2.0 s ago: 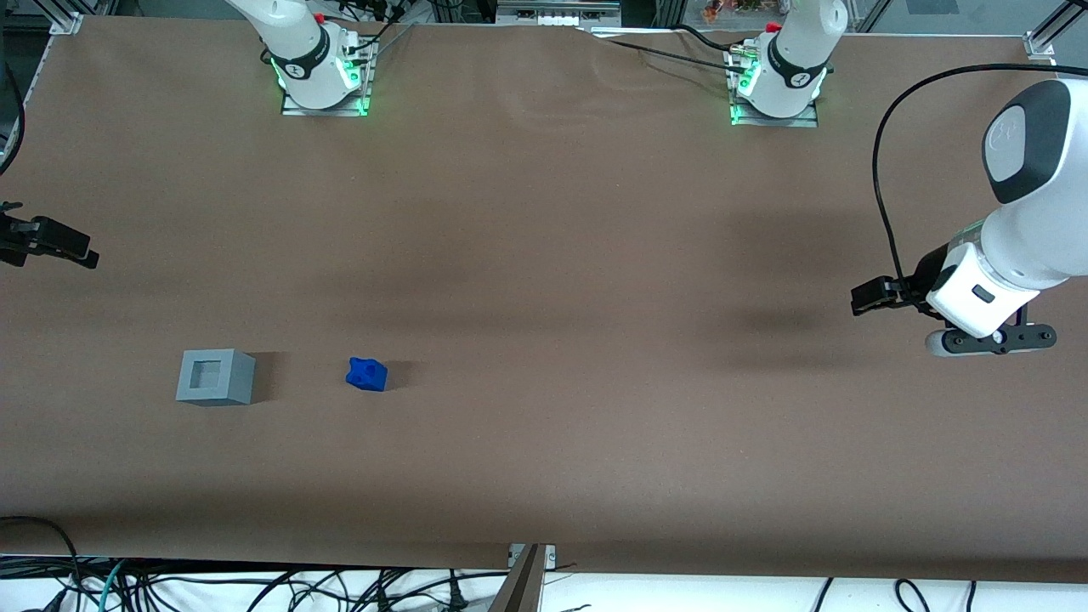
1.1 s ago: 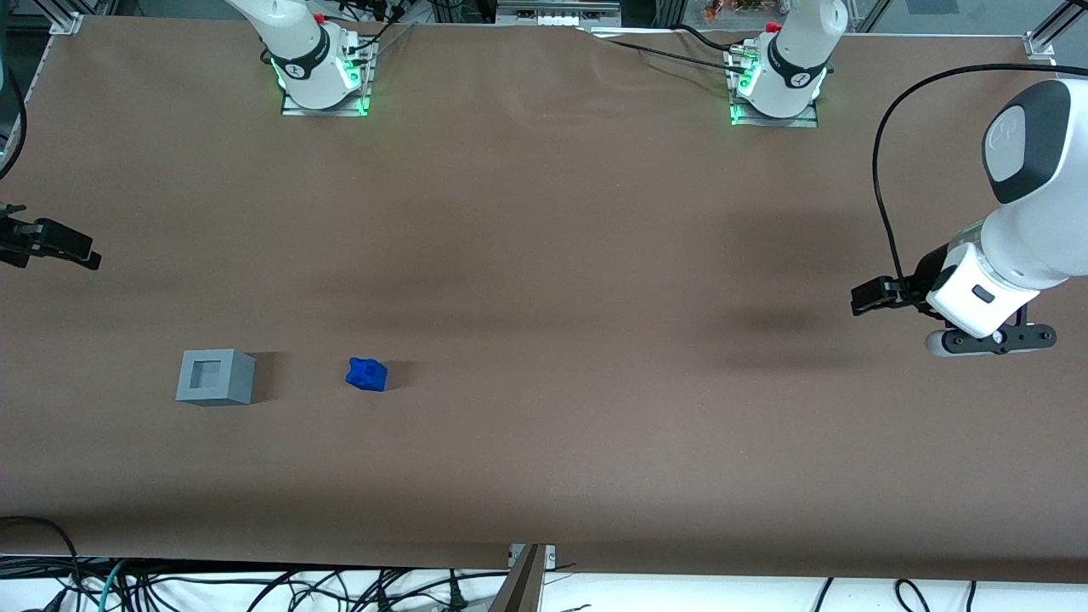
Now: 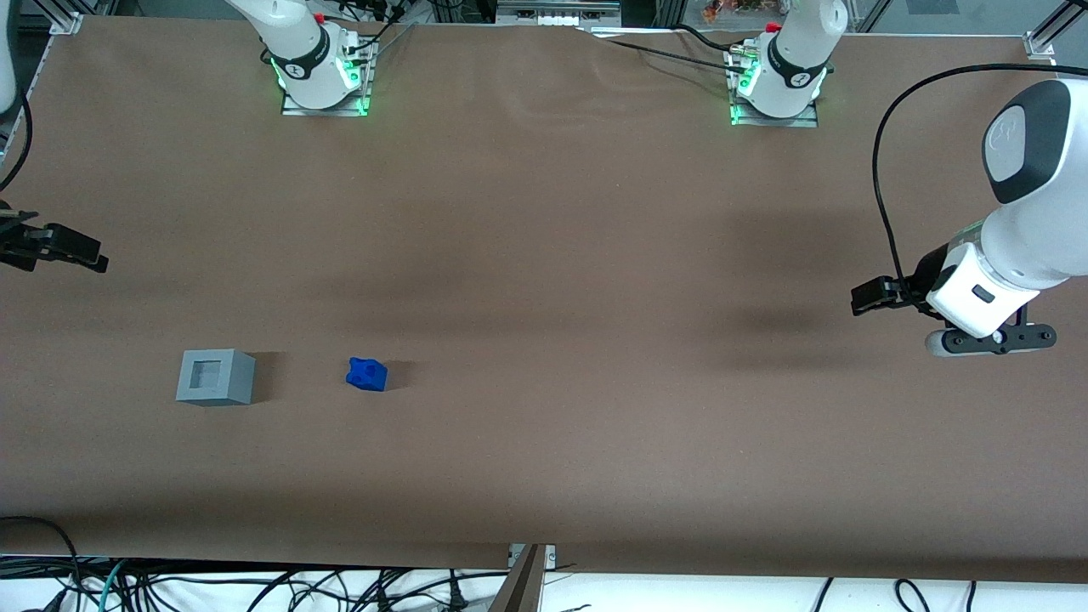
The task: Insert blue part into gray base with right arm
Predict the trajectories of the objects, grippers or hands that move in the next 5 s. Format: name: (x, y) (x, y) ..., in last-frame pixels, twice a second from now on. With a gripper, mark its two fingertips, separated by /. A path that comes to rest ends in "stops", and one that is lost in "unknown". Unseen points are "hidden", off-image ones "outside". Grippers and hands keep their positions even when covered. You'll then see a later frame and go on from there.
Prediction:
blue part: (365, 374) (365, 374) (365, 374) (365, 374) (365, 374) (365, 374) (365, 374) (365, 374) (365, 374) (319, 380) (215, 381)
gripper: (37, 265)/(102, 267) (91, 284)/(157, 280) (218, 318)/(276, 322) (283, 353)/(334, 359) (317, 363)/(366, 368) (325, 371)/(372, 376) (331, 376)/(377, 381) (336, 376)/(381, 380) (348, 378)/(373, 380) (311, 383)/(338, 384) (179, 386)/(209, 384)

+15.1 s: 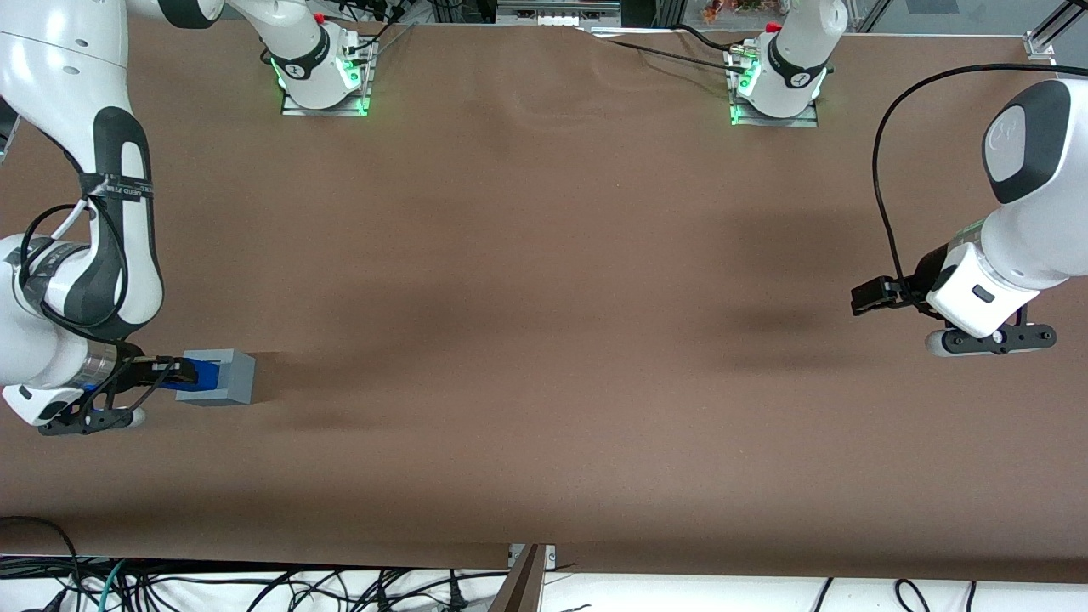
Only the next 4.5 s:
gripper: (168, 382)/(195, 379) (168, 381)/(195, 380) (172, 375)/(197, 374) (170, 376)/(196, 375) (169, 378)/(195, 377) (171, 381)/(197, 381) (170, 384)/(198, 383) (135, 408)/(188, 406) (121, 410)/(180, 404) (84, 364)/(154, 352)

